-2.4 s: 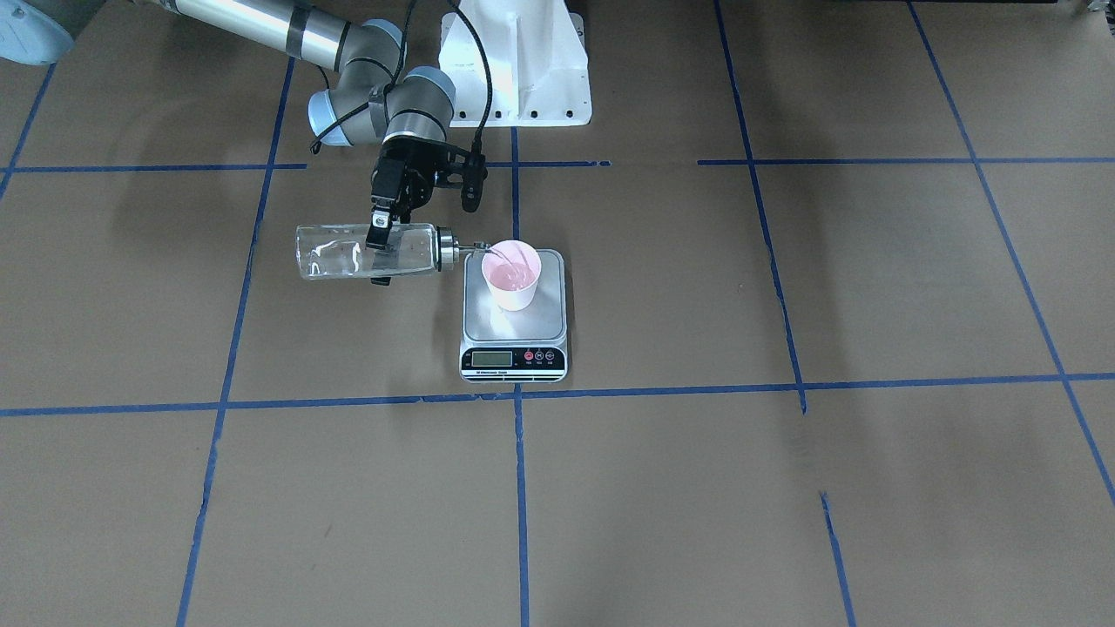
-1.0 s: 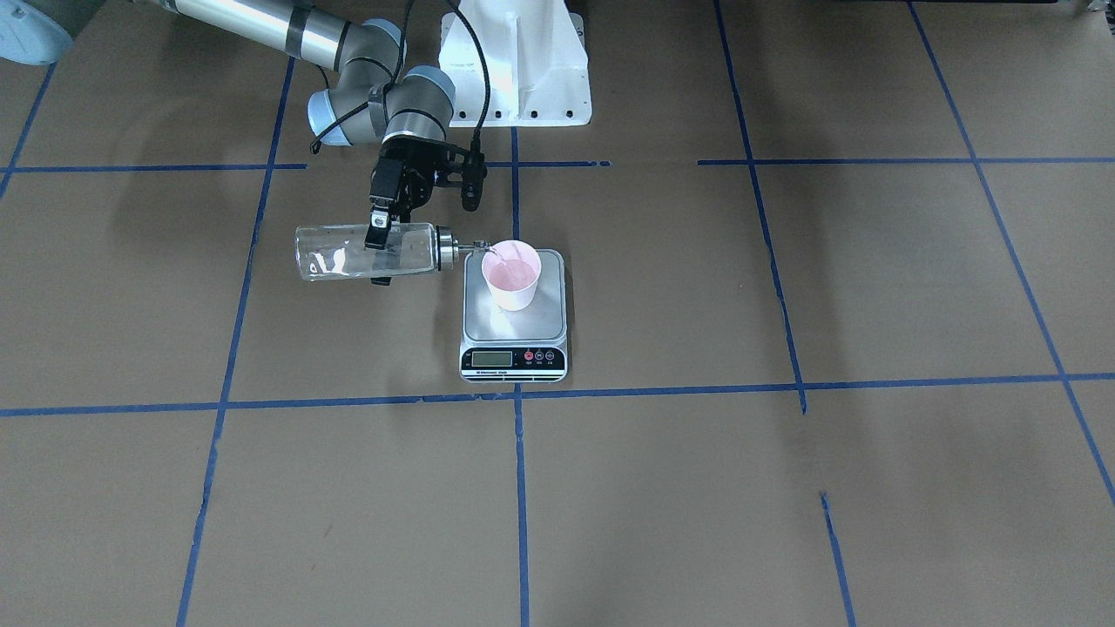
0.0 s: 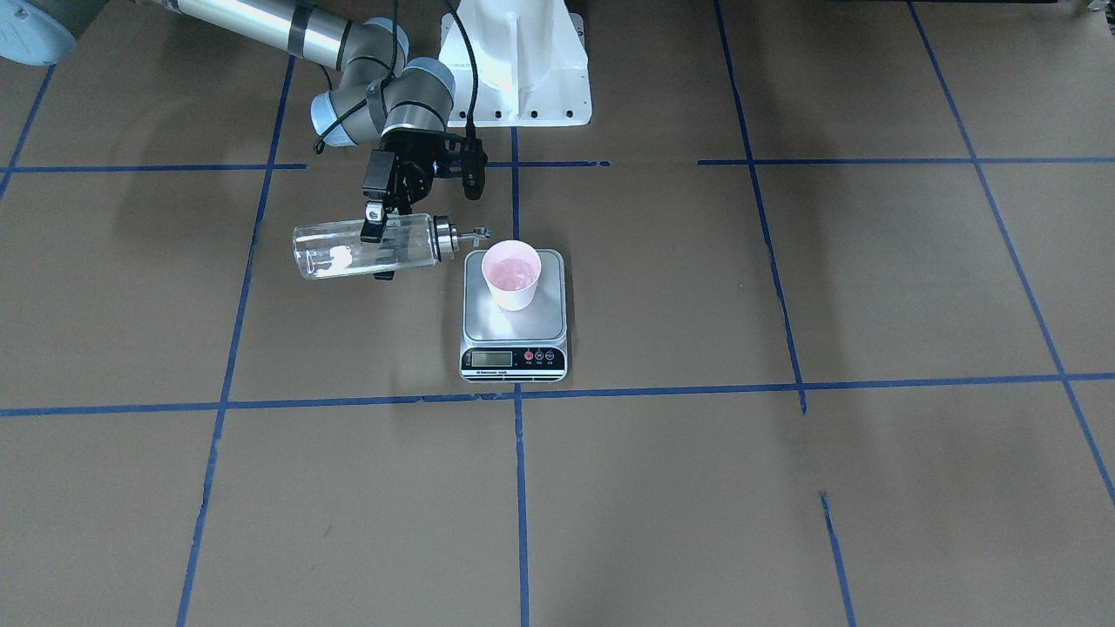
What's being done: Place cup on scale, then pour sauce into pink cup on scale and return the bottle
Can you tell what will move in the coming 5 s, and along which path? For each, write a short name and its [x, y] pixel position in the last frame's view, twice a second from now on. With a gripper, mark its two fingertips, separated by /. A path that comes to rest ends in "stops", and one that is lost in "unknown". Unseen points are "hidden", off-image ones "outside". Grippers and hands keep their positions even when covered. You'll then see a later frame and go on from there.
clear glass bottle with metal spout: [375, 246] [382, 243] [390, 240] [376, 242] [341, 248] [305, 254] [274, 261] [250, 269] [235, 279] [221, 289] [214, 292]
robot's right gripper: [384, 275]/[373, 242] [394, 274]/[376, 243] [406, 262]/[378, 236] [425, 263]/[388, 246] [398, 277]/[351, 270] [338, 275]/[283, 276] [307, 279]/[252, 285] [282, 287]/[230, 294] [259, 301]/[208, 306] [250, 309]/[199, 312] [240, 314]/[188, 316]

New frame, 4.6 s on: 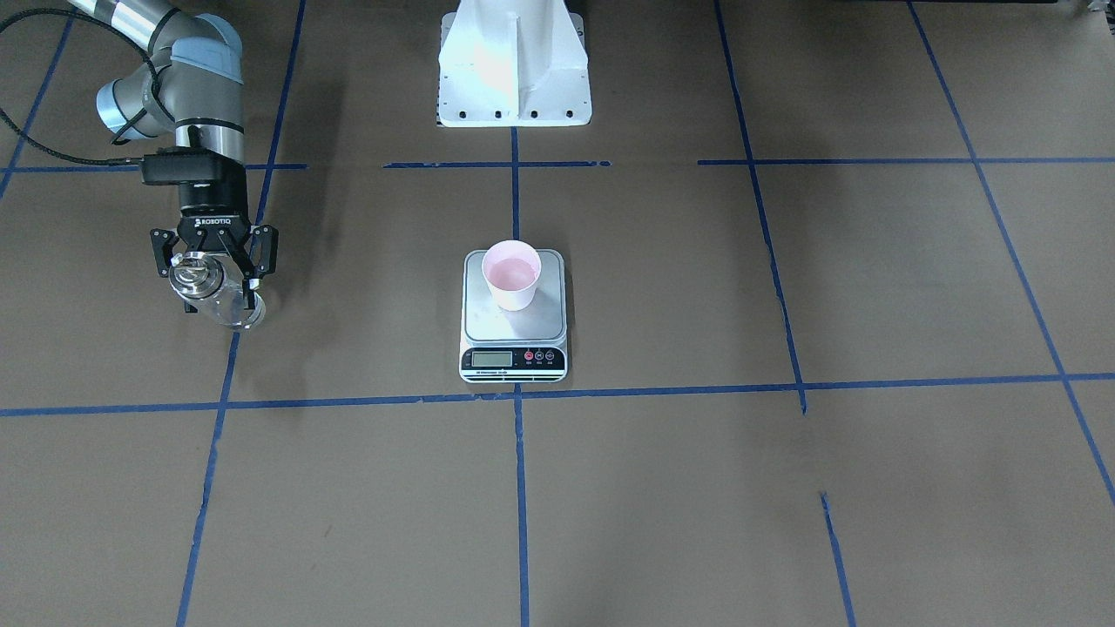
robot's right gripper: [248, 310]/[197, 313] [239, 314]/[188, 316] [239, 315]/[188, 317] [241, 315]/[191, 318] [241, 316]/[191, 319] [245, 314]/[186, 316] [247, 308]/[177, 311] [236, 298]/[166, 301] [230, 288]/[158, 292] [233, 277]/[162, 283] [223, 256]/[151, 262]

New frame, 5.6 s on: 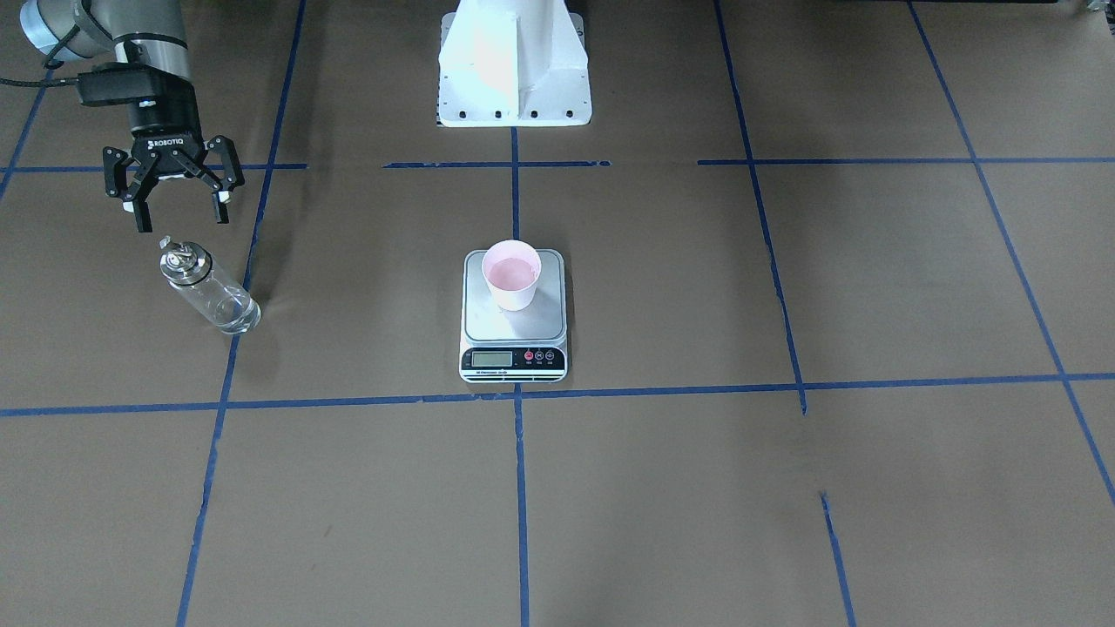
robot's right gripper: [222, 225]/[150, 233] [210, 187]/[136, 198] [184, 167]/[105, 181] [90, 191]/outside outside outside outside outside outside outside outside

